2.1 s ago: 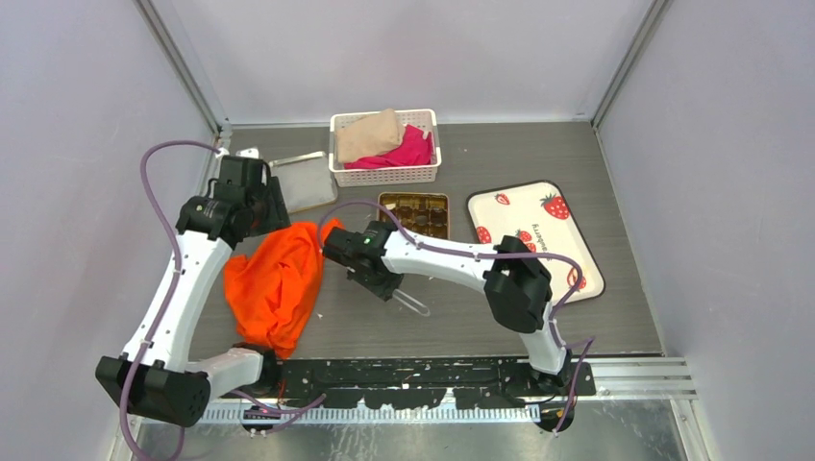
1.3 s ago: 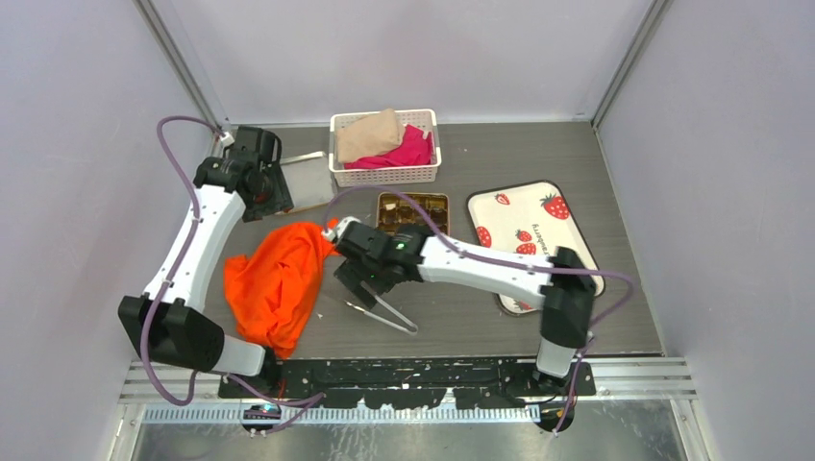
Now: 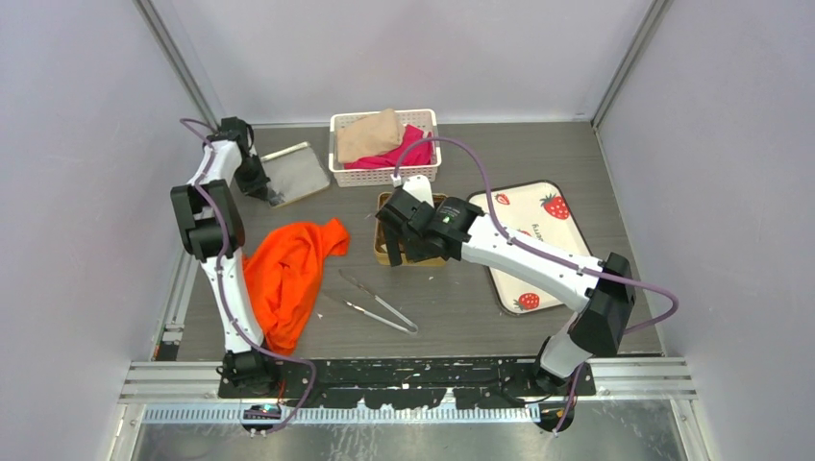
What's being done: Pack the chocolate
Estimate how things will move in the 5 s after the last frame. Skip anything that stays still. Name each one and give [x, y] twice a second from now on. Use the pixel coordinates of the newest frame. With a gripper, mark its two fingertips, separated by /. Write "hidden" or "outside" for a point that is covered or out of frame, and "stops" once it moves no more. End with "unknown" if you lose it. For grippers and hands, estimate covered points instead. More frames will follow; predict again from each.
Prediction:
yellow bear-print tin lid: [292, 176] [282, 181] [297, 186] [331, 202] [339, 199] [368, 205] [410, 206] [463, 204] [458, 199] [448, 201] [443, 205]
robot's left gripper: [265, 198]/[266, 198] [249, 196]/[249, 196] [260, 212]/[261, 211] [287, 224]/[288, 223] [293, 221]/[294, 220] [288, 211]/[298, 206] [297, 197]/[309, 189] [358, 197]/[373, 195] [413, 223]/[430, 230] [427, 219]/[444, 230] [435, 215]/[451, 225]
robot's right gripper: [400, 254]/[437, 244] [398, 247]/[435, 239] [373, 212]/[406, 216] [355, 191]/[379, 208] [345, 185]/[350, 193] [353, 193]/[356, 195] [431, 192]/[436, 193] [469, 180]/[474, 179] [459, 178]/[465, 179] [454, 187]/[459, 190] [449, 192]/[454, 195]

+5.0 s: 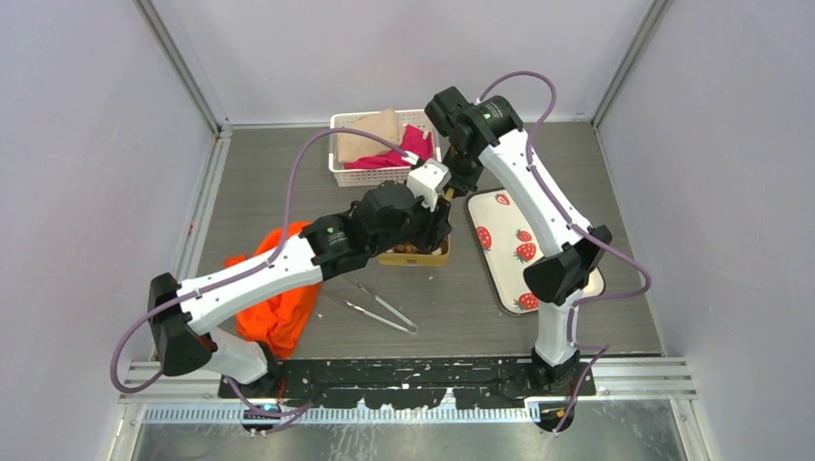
yellow bear-print tin lid: [443, 205] [440, 208] [434, 211] [426, 215] [407, 214] [395, 219] [399, 219] [403, 218] [407, 216] [417, 205] [420, 200]
robot's left gripper: [435, 215]/[451, 225] [442, 211]/[449, 216] [441, 212]/[446, 216] [421, 217]/[426, 220] [390, 219]/[394, 222] [367, 208]/[369, 207] [364, 202]/[363, 201] [364, 191]/[363, 190] [367, 187]/[365, 183] [323, 182]/[341, 169] [300, 213]/[328, 195]
robot's right gripper: [449, 192]/[454, 195] [448, 195]/[453, 197] [440, 194]/[455, 203] [429, 184]/[460, 203] [455, 141]/[490, 164] [425, 178]/[454, 179] [418, 192]/[436, 193] [418, 203]/[419, 206] [422, 211]/[422, 212] [431, 196]/[433, 197] [424, 195]/[427, 198]

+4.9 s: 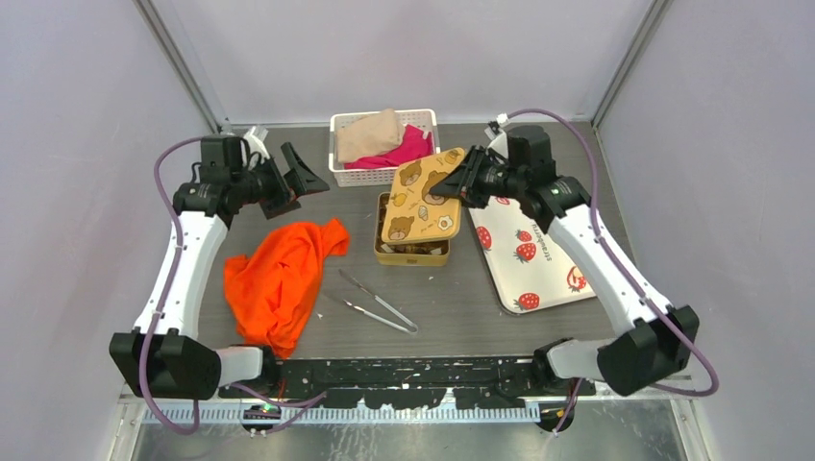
yellow bear-print tin lid: [424, 197] [407, 209] [399, 211] [397, 210] [405, 205] [403, 212] [403, 216] [393, 218] [374, 221] [365, 223] [365, 223]
robot's left gripper: [301, 203]/[327, 186] [319, 222]/[347, 205] [337, 230]/[360, 216] [349, 226]/[368, 214] [364, 229]/[378, 220] [365, 228]/[379, 220] [370, 227]/[378, 222] [374, 225]/[381, 220] [377, 220]/[384, 216] [379, 221]/[386, 217] [372, 216]/[381, 211]
robot's right gripper: [431, 191]/[434, 193] [410, 202]/[413, 205] [402, 203]/[405, 205] [401, 201]/[404, 204] [408, 197]/[411, 200] [407, 204]/[410, 206] [408, 208]/[411, 210] [413, 208]/[415, 210] [415, 215]/[428, 225] [429, 213]/[444, 221] [438, 205]/[457, 214]

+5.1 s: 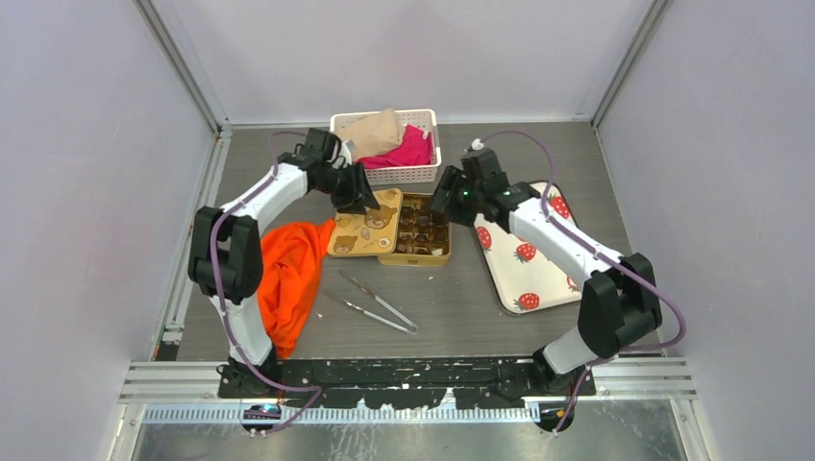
robot's left gripper: [366, 212]/[378, 207] [324, 213]/[341, 203] [324, 220]/[341, 210] [325, 221]/[342, 211] [329, 213]/[345, 203] [331, 215]/[347, 206] [336, 213]/[351, 204] [340, 212]/[354, 203] [343, 212]/[356, 203] [343, 217]/[357, 208] [336, 203]/[351, 194]
robot's right gripper: [426, 208]/[445, 216] [397, 209]/[416, 218] [392, 212]/[408, 221] [386, 212]/[401, 220] [385, 213]/[399, 221] [384, 215]/[398, 223] [384, 215]/[397, 222] [387, 216]/[395, 221] [377, 211]/[386, 216] [367, 208]/[371, 210] [372, 204]/[375, 206]

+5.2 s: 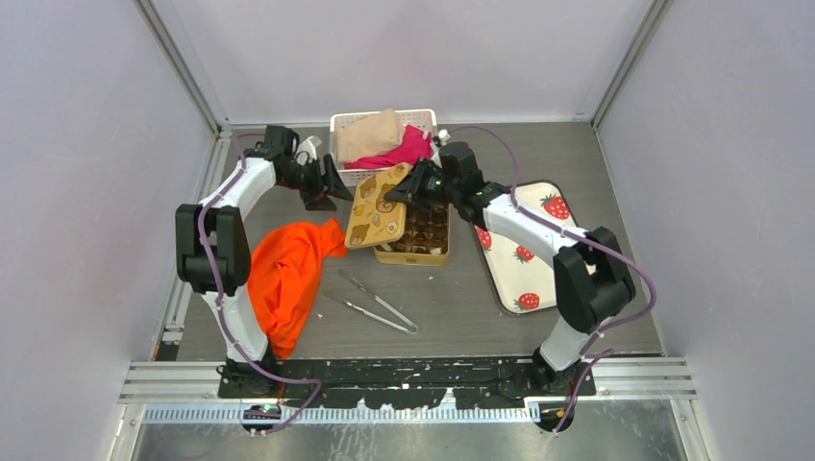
yellow bear-print tin lid: [378, 208] [395, 205] [400, 209] [403, 212] [406, 214] [409, 217] [413, 219] [417, 221] [418, 225] stops
robot's left gripper: [338, 208]/[353, 198] [354, 216]/[368, 206] [366, 220]/[377, 212] [372, 218]/[381, 213] [377, 217]/[385, 212] [378, 218]/[386, 213] [376, 219]/[385, 214] [372, 224]/[384, 217] [375, 226]/[388, 219] [380, 228]/[393, 221] [382, 229]/[394, 222]
robot's right gripper: [387, 196]/[390, 198] [409, 196]/[411, 199] [410, 199]/[412, 202] [414, 201]/[416, 204] [419, 203]/[421, 206] [422, 208]/[424, 211] [427, 211]/[429, 213] [434, 216]/[436, 219] [435, 220]/[439, 223] [439, 223]/[445, 229] [447, 228]/[458, 236]

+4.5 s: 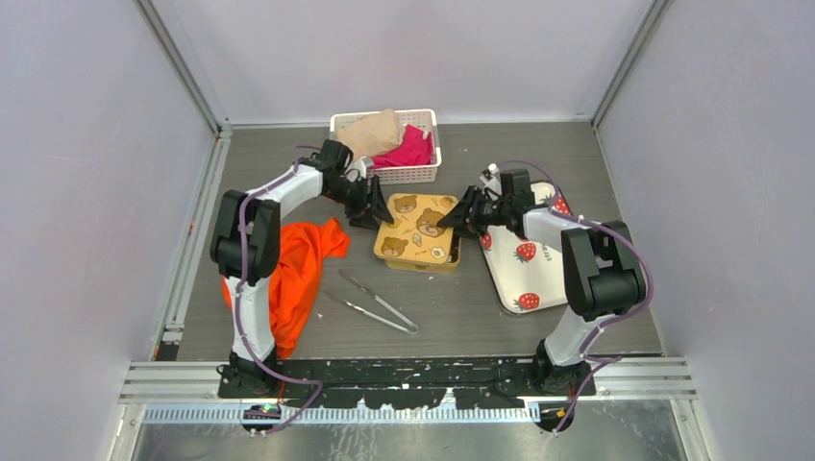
robot's left gripper: [381, 228]/[393, 222] [382, 229]/[394, 222] [383, 229]/[395, 223] [389, 227]/[401, 221] [390, 229]/[402, 223] [390, 225]/[403, 220] [391, 225]/[403, 221] [395, 224]/[404, 220] [397, 224]/[405, 222] [390, 219]/[404, 215] [387, 220]/[402, 217]
robot's right gripper: [439, 223]/[446, 230] [448, 228]/[459, 237] [459, 226]/[472, 234] [457, 225]/[471, 236] [457, 226]/[471, 237] [456, 228]/[471, 237] [457, 228]/[470, 234] [459, 227]/[466, 231] [461, 227]/[467, 230] [462, 223]/[474, 230] [461, 224]/[476, 232]

